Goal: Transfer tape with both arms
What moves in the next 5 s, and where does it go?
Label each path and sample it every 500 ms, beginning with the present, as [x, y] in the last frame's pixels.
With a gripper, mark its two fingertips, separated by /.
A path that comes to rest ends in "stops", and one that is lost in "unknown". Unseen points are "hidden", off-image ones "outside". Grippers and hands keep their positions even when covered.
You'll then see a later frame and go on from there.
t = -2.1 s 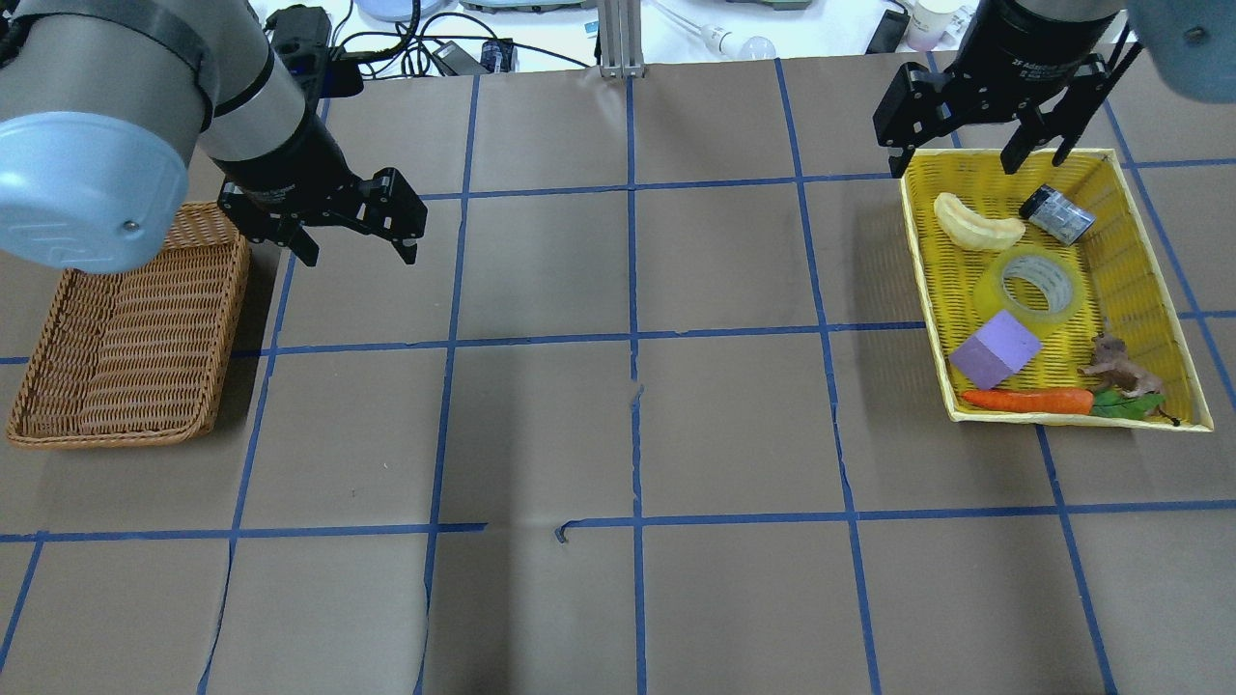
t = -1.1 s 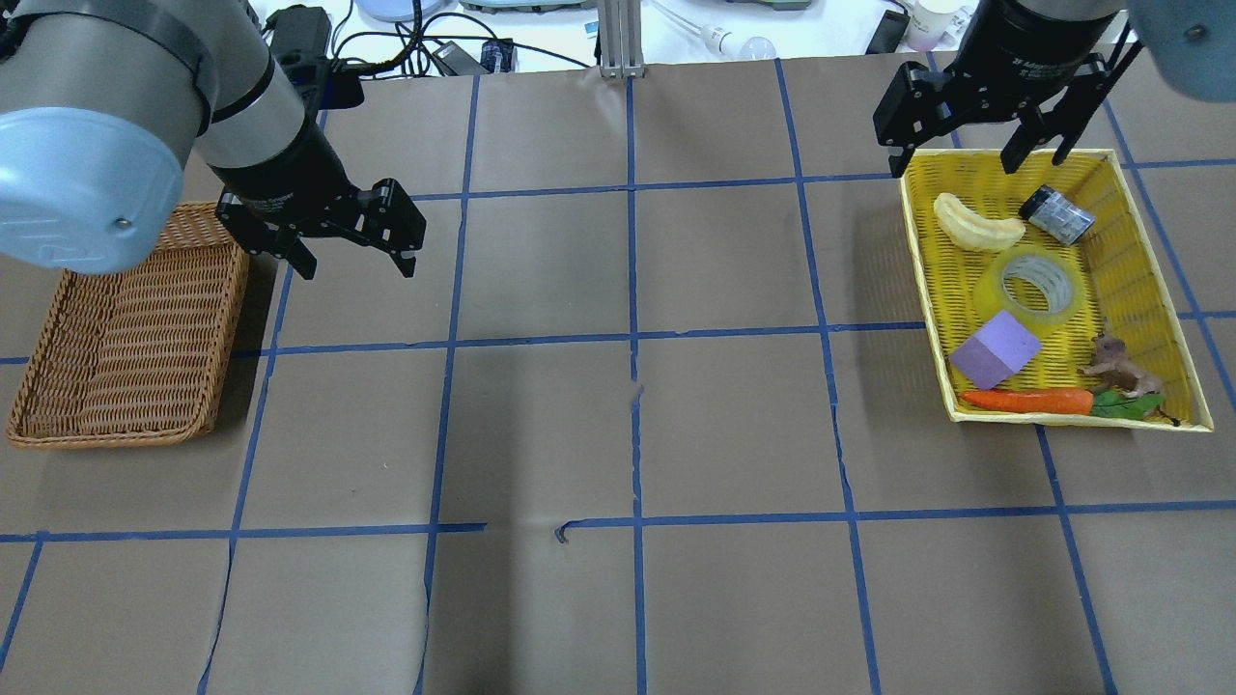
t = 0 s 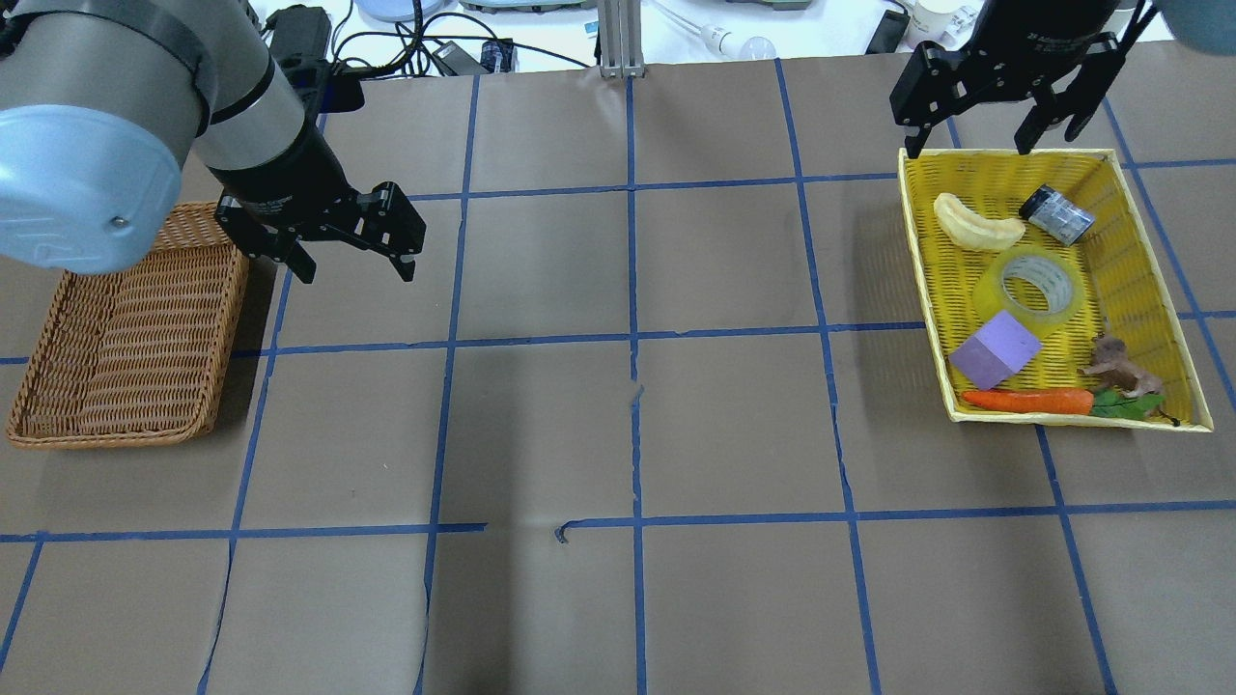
yellow tape roll: [1027, 291] [1027, 291] [1027, 291] [1027, 291] [1027, 291] [1032, 286] [1046, 258] [994, 197] [799, 191] [662, 234] [640, 236]
robot's right gripper: [917, 149]/[1018, 145] [1004, 137]/[1095, 123] [1051, 188]/[1119, 165] [1045, 254]/[1101, 229] [1043, 283]/[1089, 264] [1058, 281]/[1071, 276] [1082, 244]/[1096, 239] [1021, 180]/[1037, 175] [830, 184]/[846, 181] [685, 238]/[701, 238] [642, 244]/[657, 243]

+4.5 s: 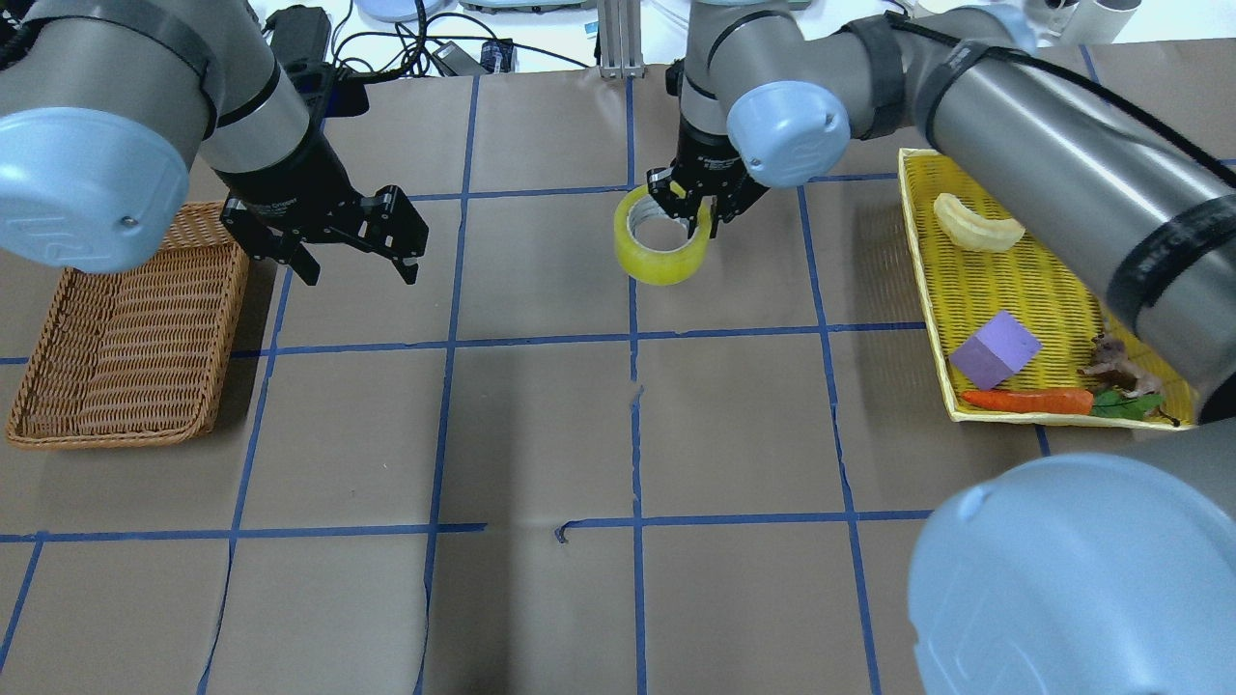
yellow tape roll: [662, 234] [640, 236] [618, 237] stops
robot's left gripper: [319, 277]/[409, 275] [320, 279]/[409, 277] [322, 280]/[411, 278] [322, 280]/[411, 278] [326, 265]/[415, 262] [379, 198]/[462, 191] [469, 176]/[542, 169] [538, 186]/[604, 181] [552, 226]/[614, 219] [555, 238]/[615, 231] [564, 248]/[610, 242]
robot's right gripper: [686, 238]/[702, 237] [643, 244]/[657, 243] [647, 236]/[662, 236] [655, 234]/[679, 236] [684, 187]/[756, 190] [828, 176]/[922, 176] [886, 196]/[993, 195] stops

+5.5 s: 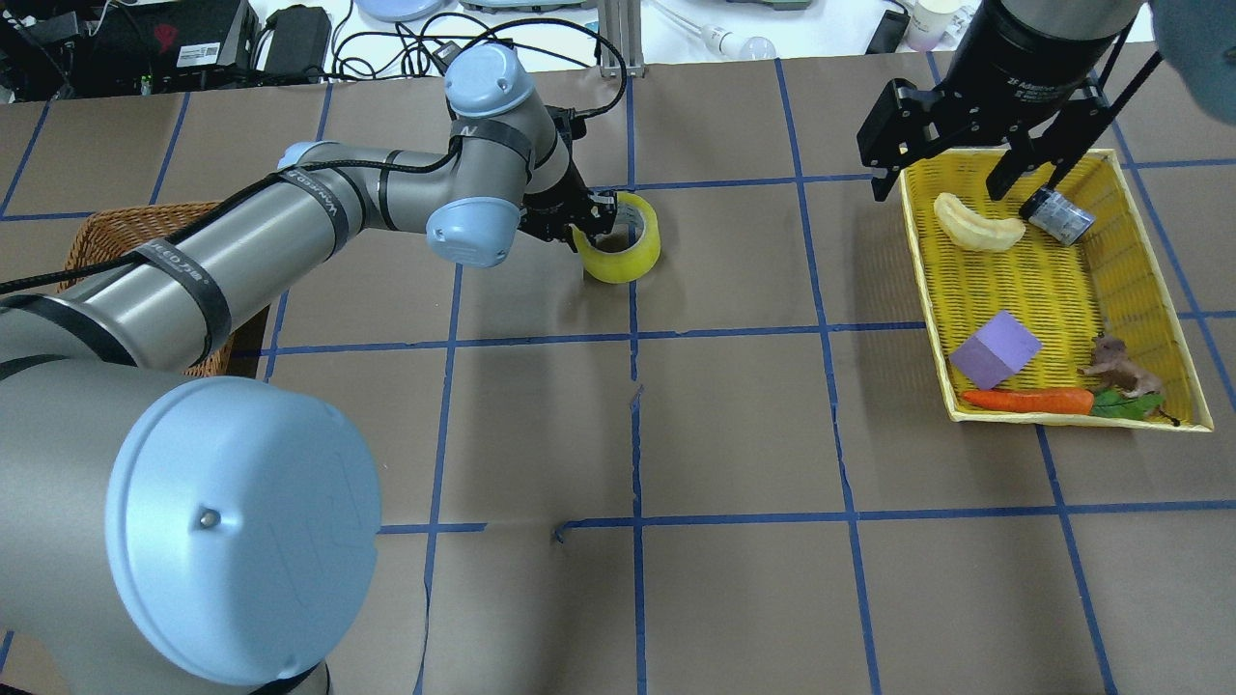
yellow tape roll: [616, 237] [515, 217] [369, 232] [151, 297] [121, 328] [139, 340] stops
robot's left gripper: [576, 246]/[591, 243] [487, 225]/[503, 222] [313, 246]/[331, 243] [110, 304]/[129, 301] [71, 334]/[89, 332] [58, 330]/[118, 323] [34, 244]/[116, 242] [132, 222]/[213, 218] [260, 243]/[346, 239] [285, 259]/[374, 257] [295, 256]/[385, 256]

